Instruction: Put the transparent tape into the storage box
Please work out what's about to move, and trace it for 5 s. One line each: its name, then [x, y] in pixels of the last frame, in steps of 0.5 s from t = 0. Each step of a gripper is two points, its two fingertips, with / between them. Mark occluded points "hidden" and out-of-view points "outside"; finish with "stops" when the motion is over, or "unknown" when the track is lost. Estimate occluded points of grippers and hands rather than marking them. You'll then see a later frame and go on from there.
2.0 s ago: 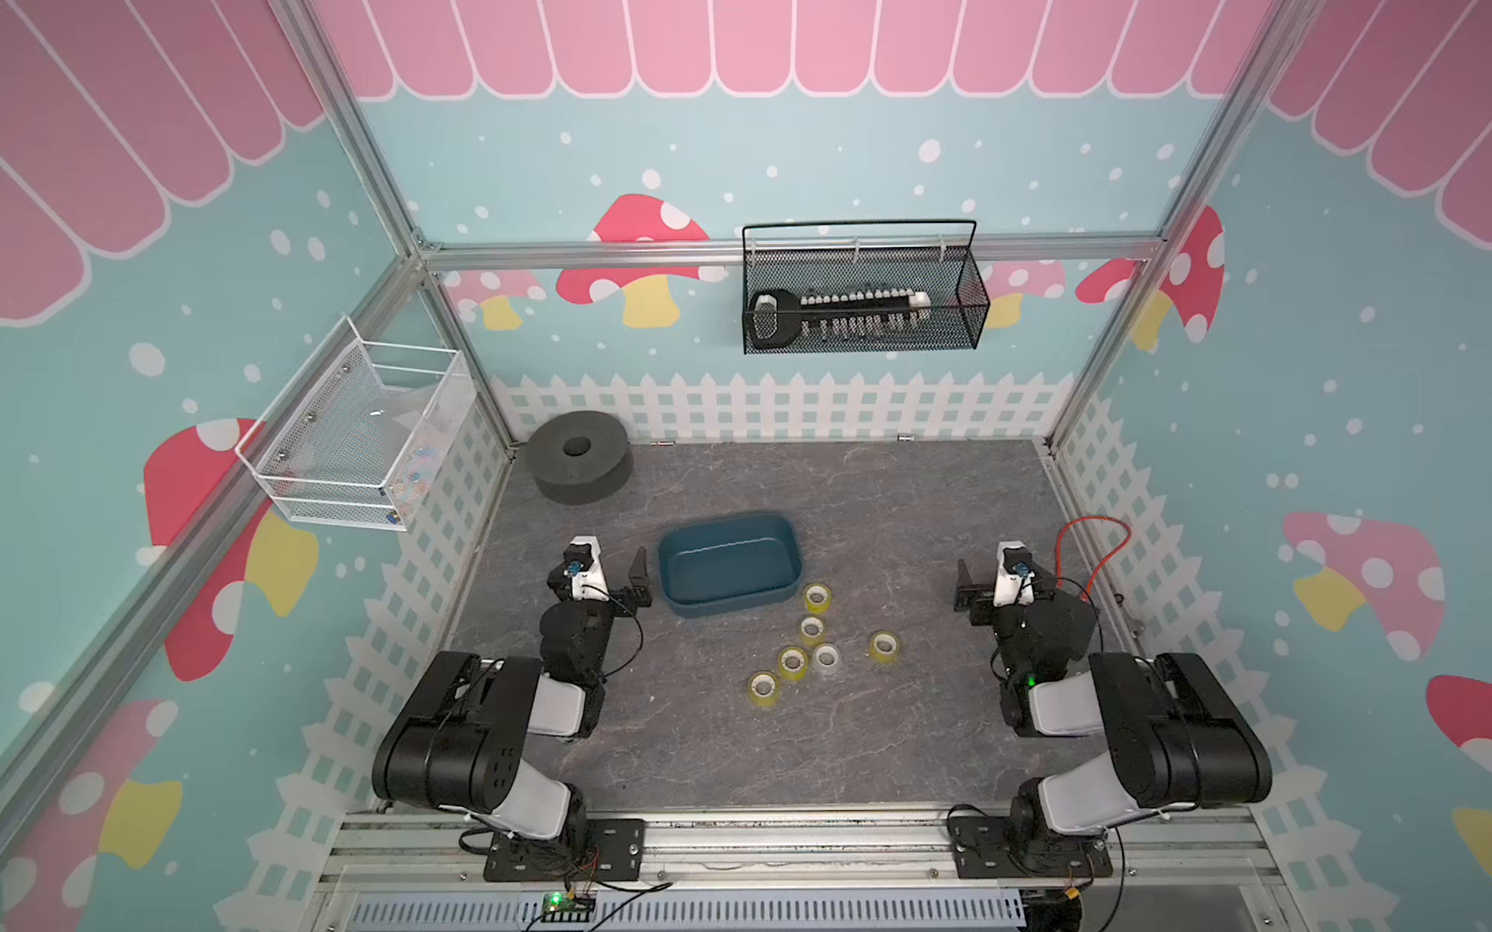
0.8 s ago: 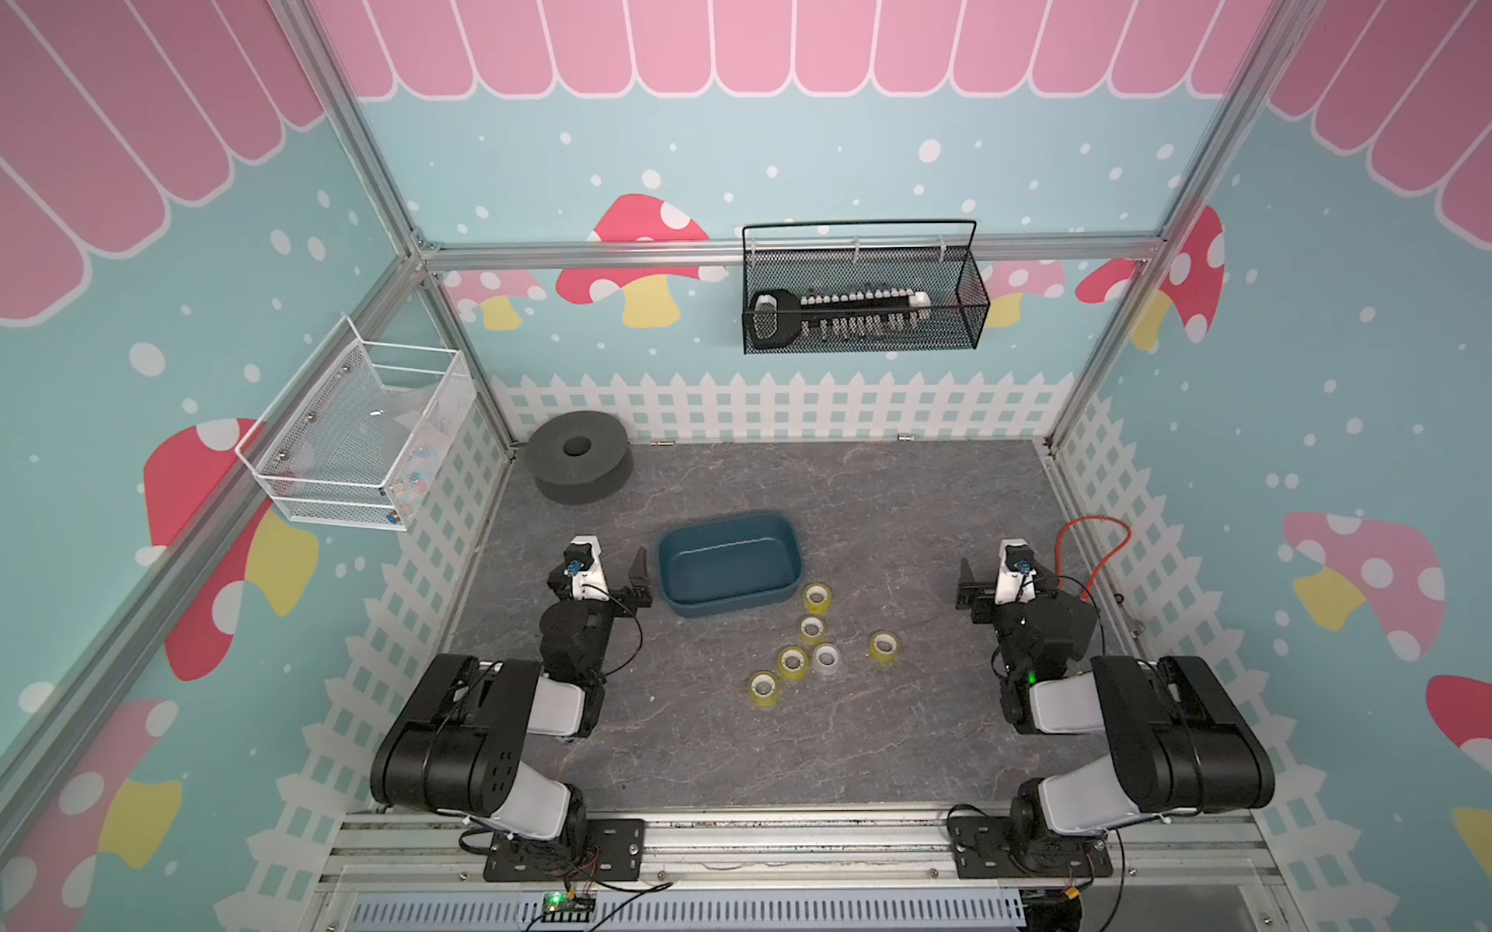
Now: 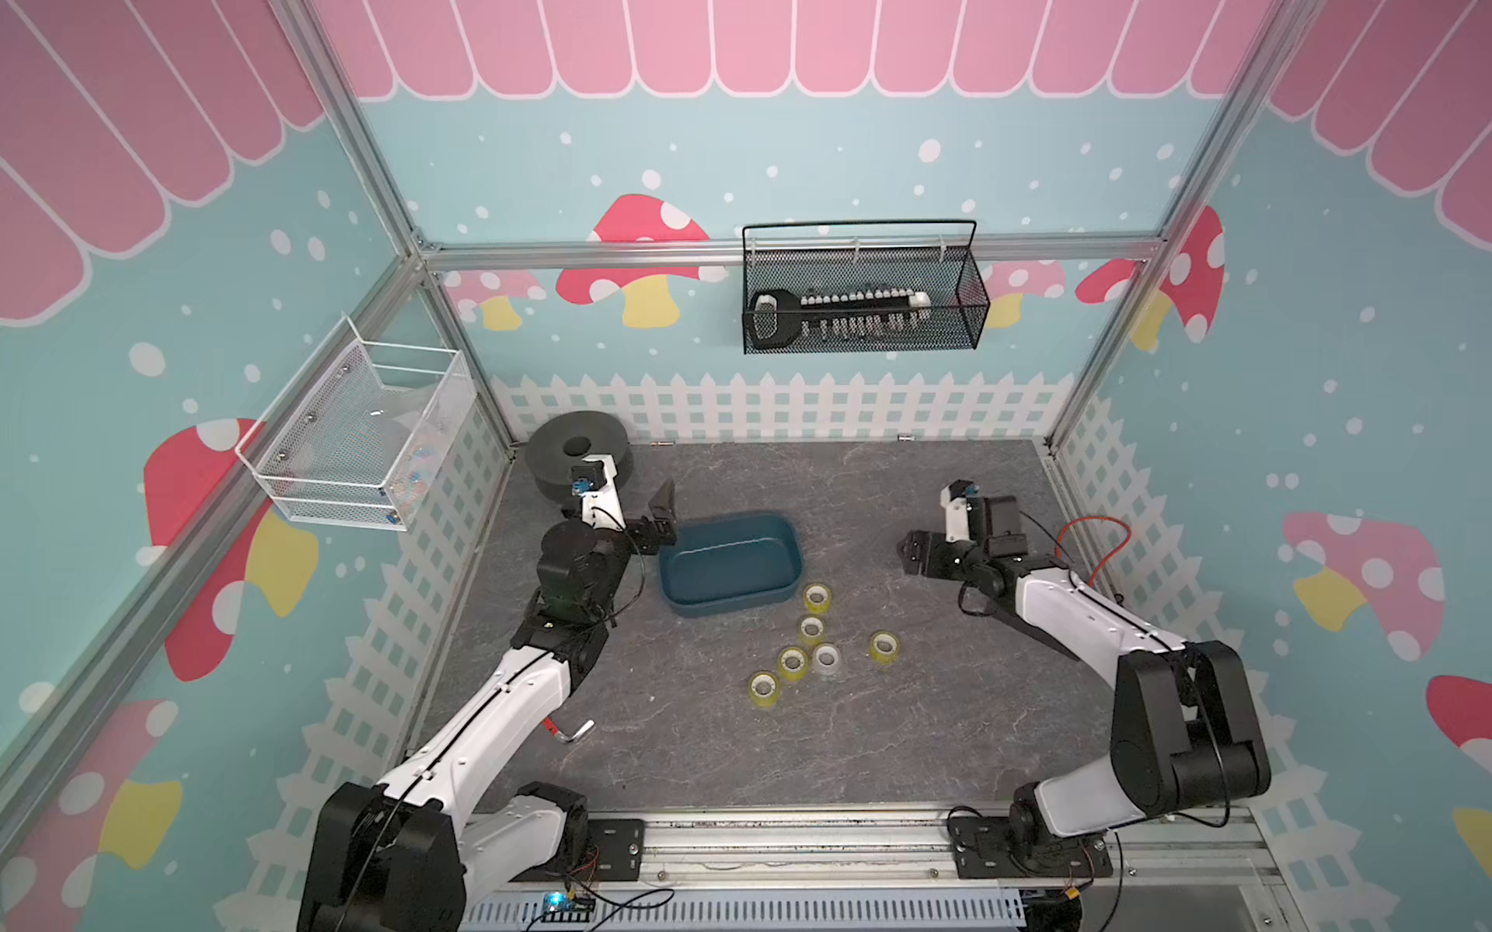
yellowish transparent tape roll: [884, 648] [884, 648] [884, 648] [882, 648] [883, 646] [879, 626] [828, 531] [746, 522] [760, 548] stops
robot's left gripper: [611, 482]/[671, 484] [654, 503]/[709, 500] [669, 519]/[724, 514] [675, 523]/[728, 517] [683, 527]/[735, 523] [681, 525]/[734, 521] [663, 511]/[717, 507] [640, 513]/[695, 504] stops
robot's right gripper: [899, 548]/[945, 554] [864, 624]/[905, 621] [862, 638]/[899, 635] [871, 636]/[906, 633] [884, 649]/[914, 648] [891, 639]/[893, 639] [836, 526]/[839, 525] [756, 515]/[758, 513] [764, 543]/[767, 541] stops

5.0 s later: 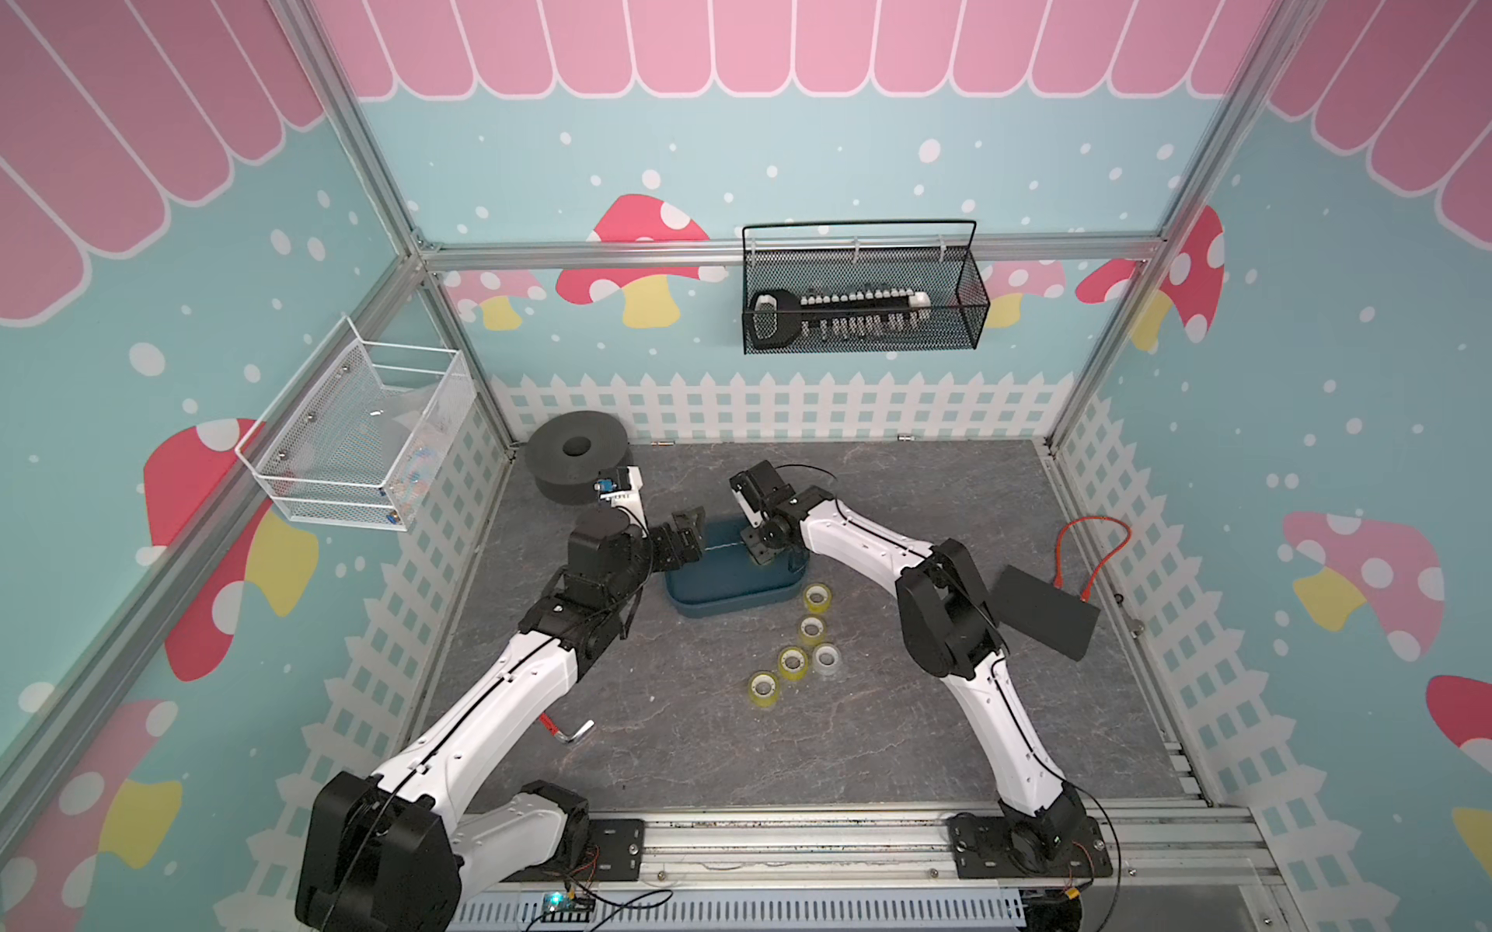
yellowish transparent tape roll: [762, 690] [762, 690] [762, 690] [767, 690] [766, 692] [765, 690] [776, 687] [779, 655] [751, 534] [733, 537] [729, 545]
robot's left gripper: [649, 519]/[701, 511] [702, 575]/[752, 578] [729, 694]/[775, 697] [736, 686]/[766, 686] [744, 677]/[768, 677] [740, 687]/[759, 688] [764, 684]/[765, 684] [764, 649]/[765, 649] [737, 533]/[739, 533] [727, 541]/[728, 540] [724, 548]/[725, 548]
robot's right gripper: [759, 542]/[772, 534] [776, 499]/[799, 489] [809, 545]/[833, 537] [813, 537]/[836, 530] [816, 542]/[839, 534] [818, 548]/[840, 540] [822, 548]/[843, 541] [826, 543]/[847, 536] [826, 529]/[847, 523] stops

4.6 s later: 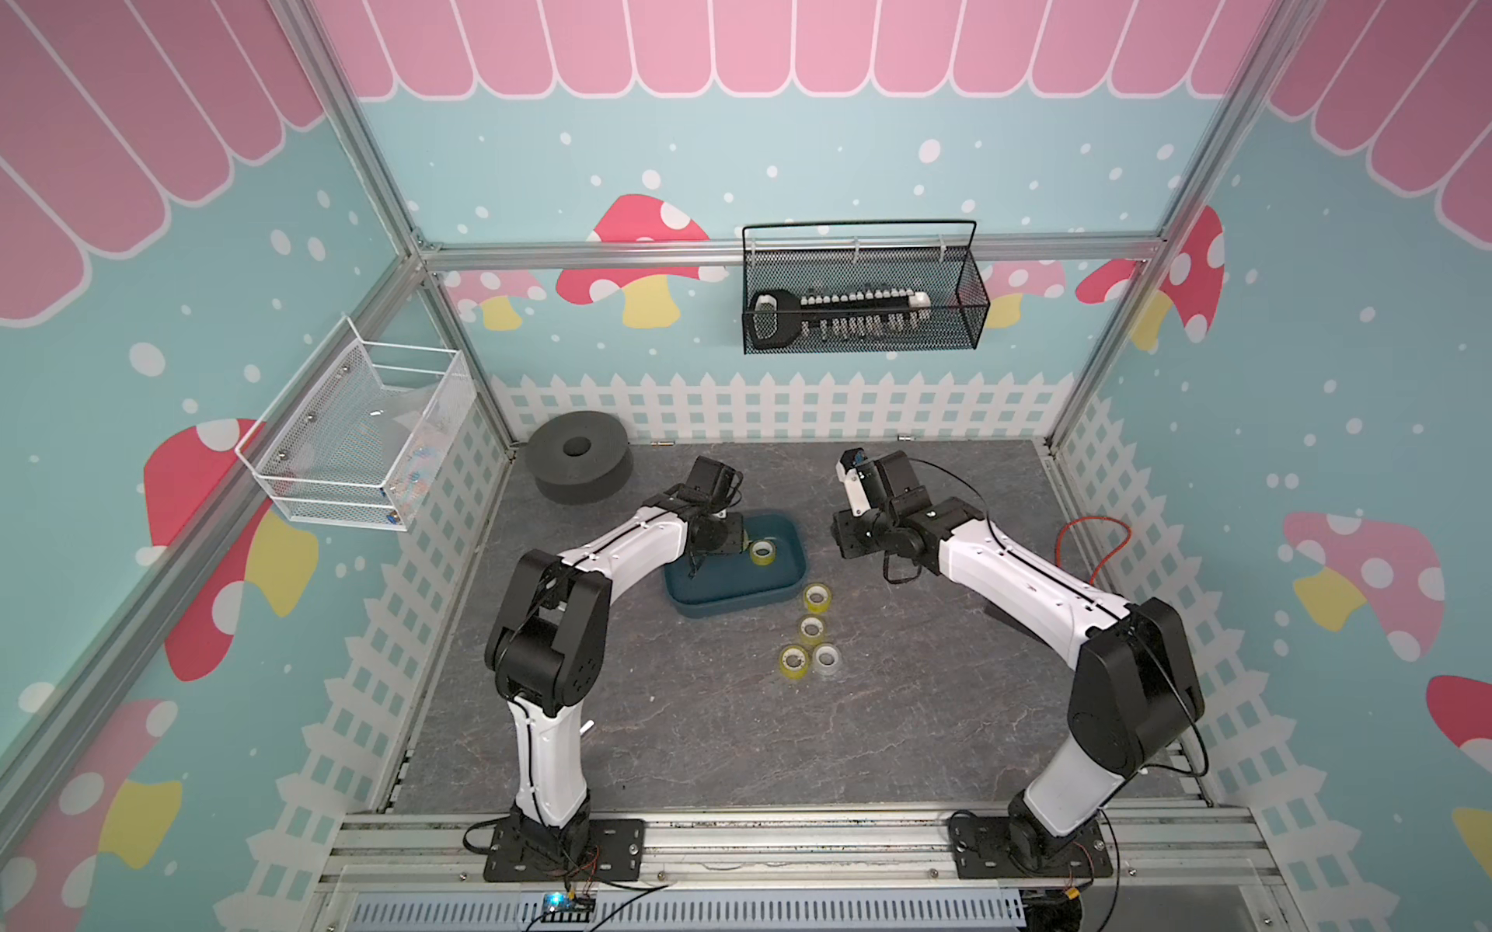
clear whitish tape roll: [828, 662] [828, 662] [828, 662] [828, 662] [828, 662] [828, 662] [827, 659] [801, 600] [745, 523] [704, 541] [696, 564]
robot's left gripper: [725, 538]/[727, 538] [723, 550]/[725, 550] [716, 554]/[729, 554] [711, 545]/[733, 544] [678, 502]/[725, 495] [682, 520]/[736, 512] [683, 519]/[737, 513] [683, 516]/[737, 510] [651, 487]/[708, 477] [625, 505]/[681, 489] [635, 510]/[690, 495]
robot's right gripper: [834, 531]/[855, 526] [835, 529]/[856, 524] [836, 528]/[856, 524] [834, 532]/[854, 528] [833, 625]/[851, 619] [828, 658]/[847, 651] [831, 657]/[838, 654] [830, 620]/[833, 619] [738, 500]/[741, 498] [708, 537]/[709, 536] [702, 559]/[704, 557]

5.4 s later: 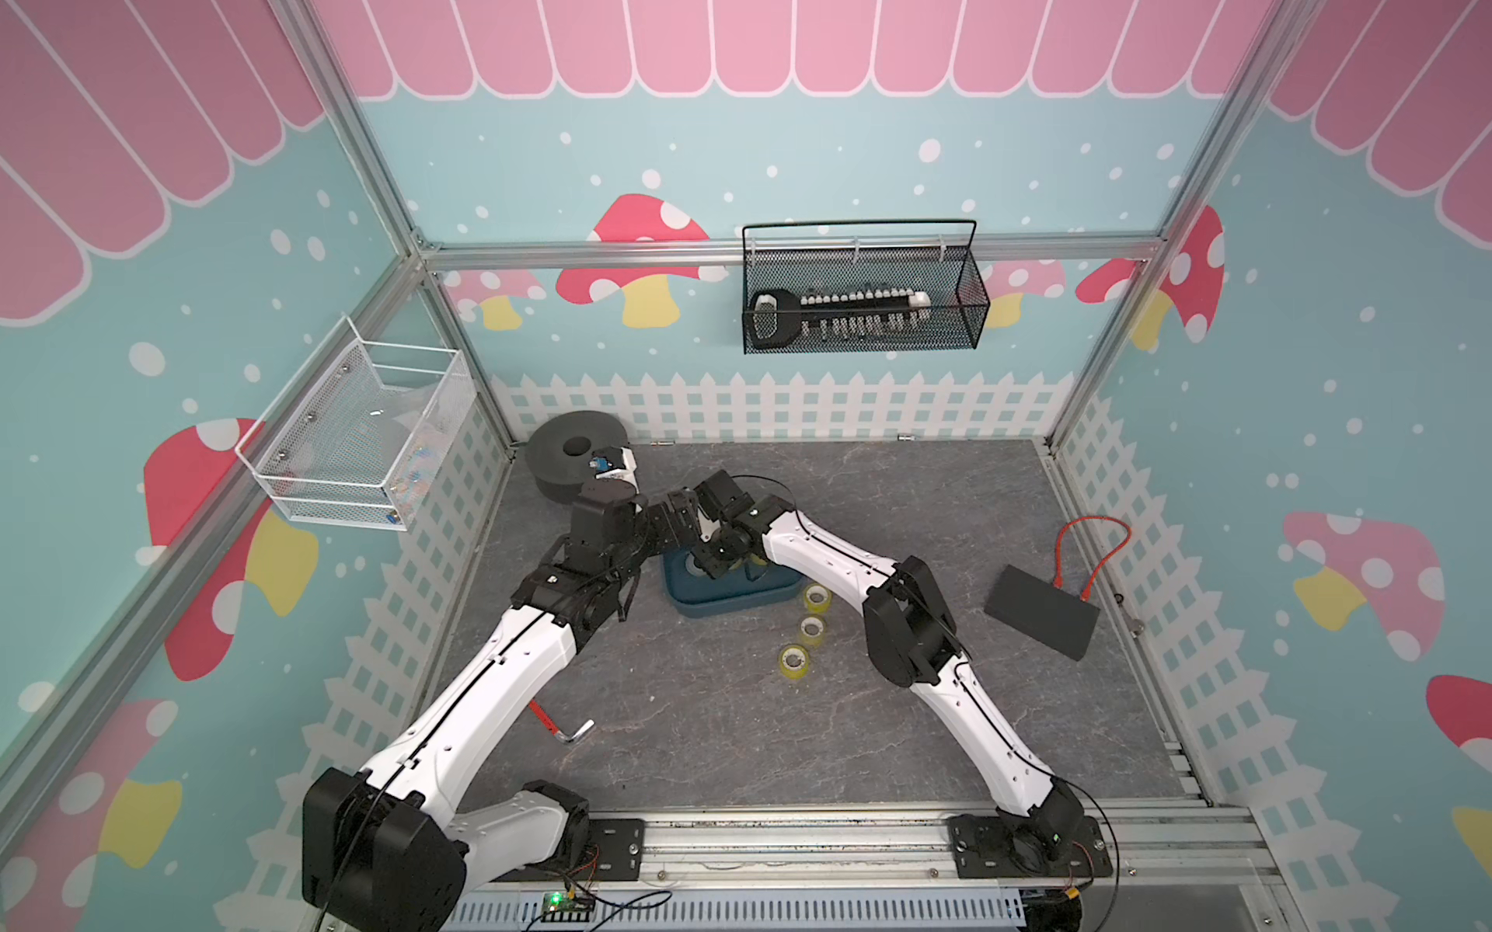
yellowish transparent tape roll: [816, 599] [816, 599] [816, 599] [816, 599] [816, 599] [816, 599] [816, 599] [816, 599] [816, 599] [818, 601] [820, 551]
robot's left gripper: [638, 512]/[693, 497] [640, 513]/[695, 499] [641, 514]/[695, 499] [643, 516]/[697, 501] [647, 516]/[700, 501] [657, 517]/[711, 505] [716, 559]/[769, 557] [724, 566]/[777, 565] [725, 567]/[778, 565] [725, 566]/[778, 564] [708, 527]/[761, 522]
robot's right gripper: [705, 556]/[707, 555] [700, 554]/[707, 548] [698, 554]/[708, 546] [697, 556]/[712, 542] [695, 555]/[717, 536] [784, 506]/[804, 497] [832, 583]/[851, 578] [820, 586]/[840, 582] [816, 596]/[830, 593] [826, 595]/[832, 594] [841, 534]/[847, 532]

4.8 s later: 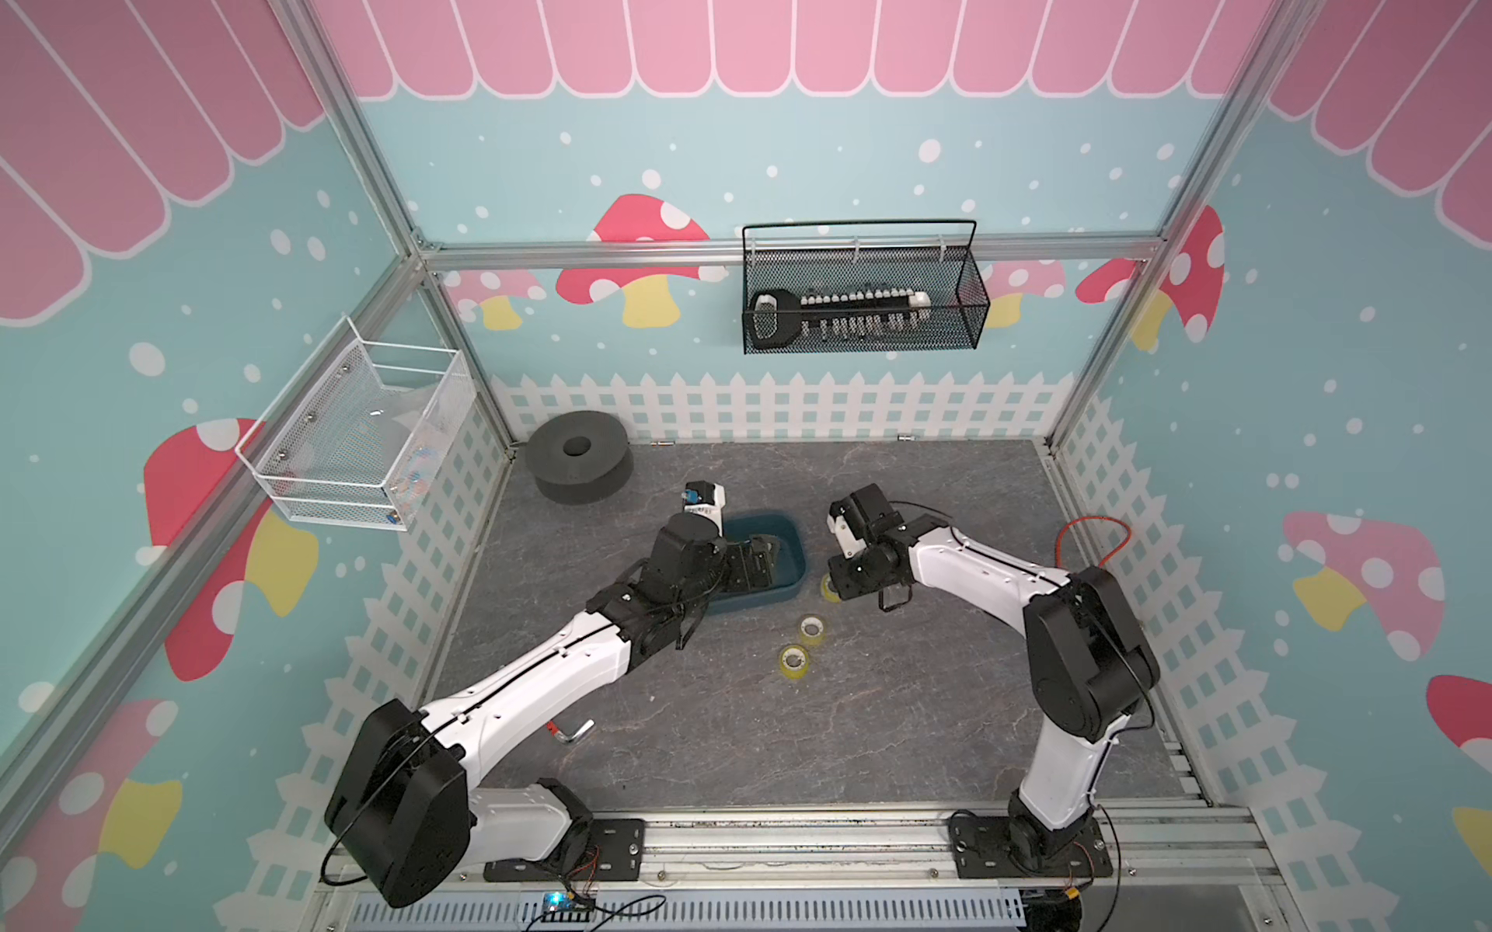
yellowish transparent tape roll: [830, 587] [804, 496] [780, 535] [767, 563] [768, 576] stops
robot's left gripper: [723, 545]/[776, 543] [693, 517]/[746, 510] [683, 517]/[736, 509] [691, 524]/[742, 515] [685, 521]/[736, 511] [683, 520]/[733, 510] [683, 520]/[733, 510] [684, 518]/[734, 510] [749, 593]/[799, 607] [754, 660]/[800, 670] [775, 650]/[800, 655]
robot's right gripper: [841, 583]/[847, 582] [814, 493]/[820, 491] [784, 536]/[790, 533] [772, 562]/[777, 559] [774, 576]/[778, 572] [774, 576]/[780, 571] [775, 575]/[786, 568] [770, 541]/[781, 533] [818, 520]/[831, 516] [818, 533]/[830, 531] [820, 535]/[832, 533]

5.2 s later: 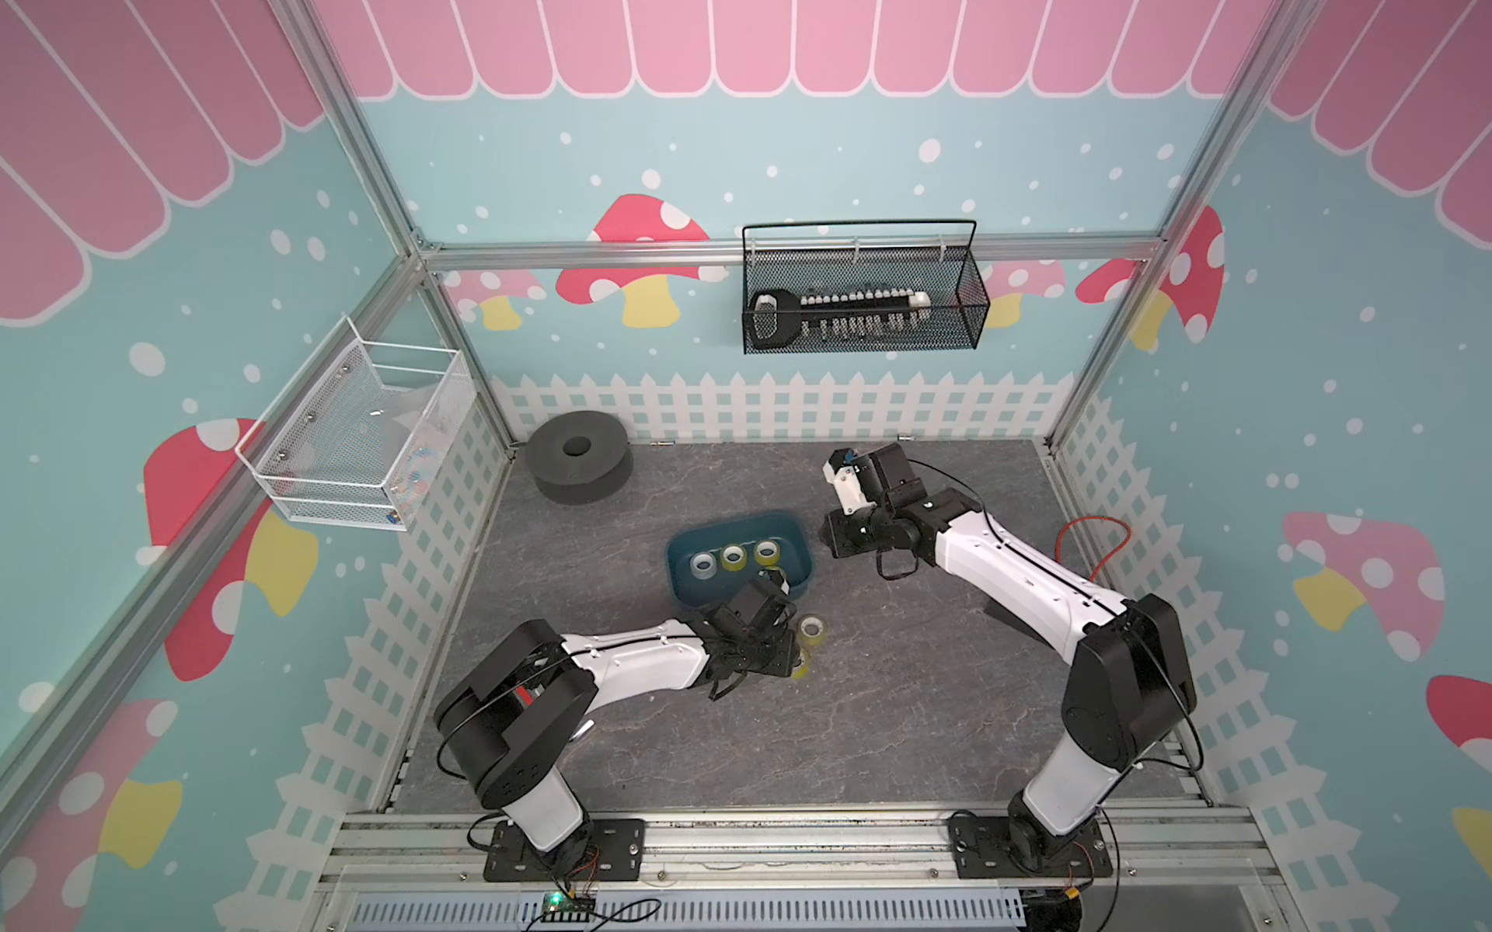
yellowish transparent tape roll: [795, 664] [796, 663] [799, 652] [791, 600] [749, 560] [739, 565] [742, 576] [744, 582] stops
robot's left gripper: [777, 650]/[798, 653] [775, 659]/[793, 662] [788, 656]/[789, 656] [780, 587]/[782, 588] [740, 557]/[742, 557] [725, 562]/[726, 562] [729, 576]/[730, 576] [732, 589]/[734, 589] [734, 591]/[736, 591] [729, 590]/[741, 591] [723, 581]/[746, 582]

